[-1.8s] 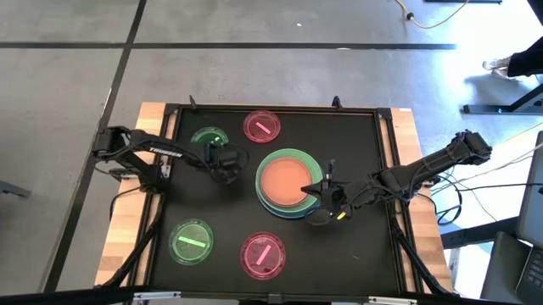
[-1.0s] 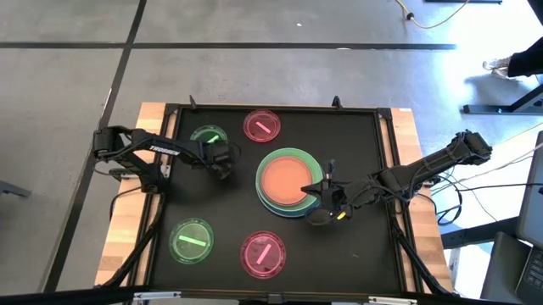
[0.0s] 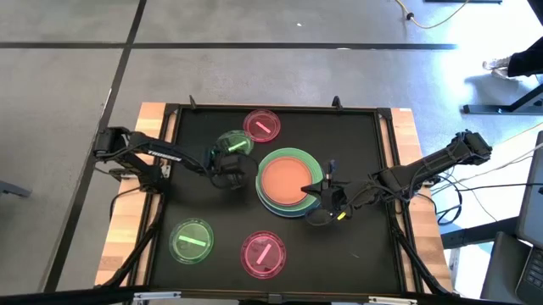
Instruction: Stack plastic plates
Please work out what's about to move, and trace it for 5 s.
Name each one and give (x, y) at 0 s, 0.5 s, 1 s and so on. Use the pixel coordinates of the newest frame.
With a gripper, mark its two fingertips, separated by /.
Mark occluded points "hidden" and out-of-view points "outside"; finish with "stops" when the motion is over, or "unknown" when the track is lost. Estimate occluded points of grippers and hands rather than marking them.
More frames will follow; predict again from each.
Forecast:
translucent green plate: (235, 146) (258, 161) (281, 176) (287, 180) stops
translucent pink plate: (261, 126) (261, 126) (261, 126) (261, 126) (261, 126) (261, 126) (261, 126) (261, 126) (261, 126) (258, 124) (268, 136)
left gripper: (226, 151)/(224, 153) (247, 165)/(246, 167) (269, 179)/(267, 181) (274, 182)/(272, 185) (275, 188)/(267, 188) (252, 156)/(246, 161) (252, 138)/(244, 143) (256, 133)/(248, 138) (256, 133)/(251, 137) (252, 131)/(249, 134) (258, 141)/(256, 144)

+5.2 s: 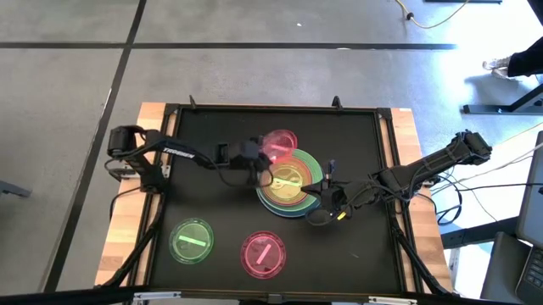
translucent pink plate: (277, 147) (284, 174) (286, 180) stops
translucent pink plate: (263, 255) (263, 255) (263, 255) (263, 255) (263, 255) (263, 255) (263, 256) (262, 257) (266, 239) (281, 196) (285, 182)
left gripper: (264, 150)/(262, 152) (269, 176)/(267, 179) (270, 181)/(269, 184) (266, 198)/(261, 201) (259, 219)/(252, 221) (253, 241)/(243, 242) (251, 244)/(244, 246) (249, 243)/(247, 245) (253, 227)/(250, 228) (264, 188)/(262, 191) (269, 178)/(267, 181)
right gripper: (301, 188)/(302, 191) (297, 194)/(298, 198) (292, 188)/(293, 191) (291, 187)/(292, 189) (291, 187)/(292, 189) (291, 187)/(292, 190) (291, 187)/(292, 190) (291, 187)/(292, 190) (289, 187)/(290, 189) stops

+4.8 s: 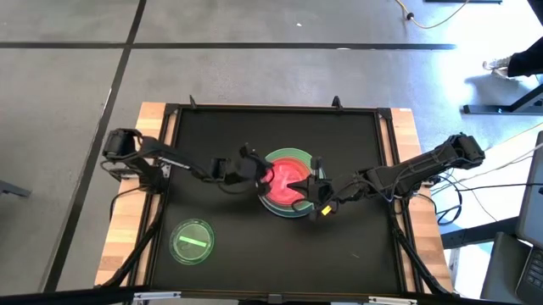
translucent green plate: (191, 241) (191, 241) (191, 241) (191, 241) (191, 242) (192, 242) (194, 242) (206, 236) (233, 216) (261, 195) (283, 179)
left gripper: (268, 178)/(266, 180) (271, 179)/(268, 181) (246, 190)/(239, 195) (219, 210)/(210, 212) (196, 236)/(187, 231) (194, 235)/(188, 232) (193, 234)/(189, 232) (200, 227)/(197, 226) (224, 209)/(221, 209) (247, 191)/(245, 192) (267, 177)/(265, 179)

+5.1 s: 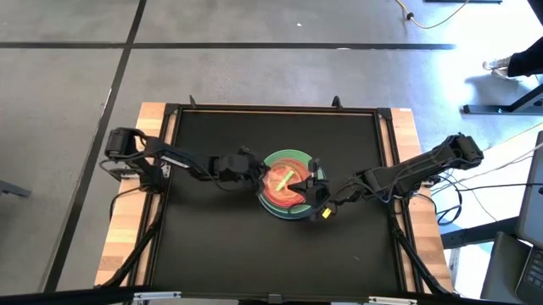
left gripper: (268, 178)/(266, 180) (267, 176)/(264, 180) (265, 174)/(261, 180) (259, 175)/(257, 183) (251, 179)/(250, 186) (237, 173)/(236, 179) (228, 169)/(228, 175) (227, 169)/(227, 175) (221, 165)/(222, 171) (218, 164)/(218, 170) (216, 164)/(216, 170)
right gripper: (287, 186)/(288, 188) (291, 190)/(292, 192) (296, 193)/(297, 197) (311, 181)/(313, 185) (323, 165)/(324, 169) (325, 170)/(326, 174) (331, 170)/(331, 174) (341, 167)/(342, 170) stops

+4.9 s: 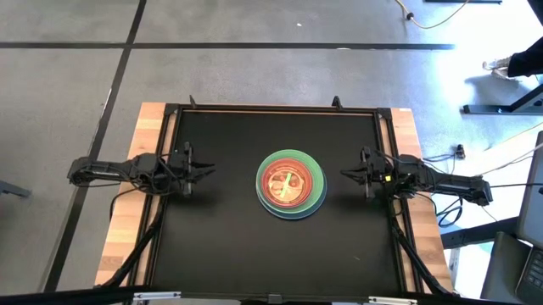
right gripper: (340, 170)/(340, 174) (342, 158)/(342, 162) (342, 156)/(341, 160) (341, 157)/(341, 160) (341, 157)/(341, 160) (341, 157)/(341, 161) (341, 159)/(340, 162) (340, 160)/(339, 163) (340, 162)/(339, 165) stops

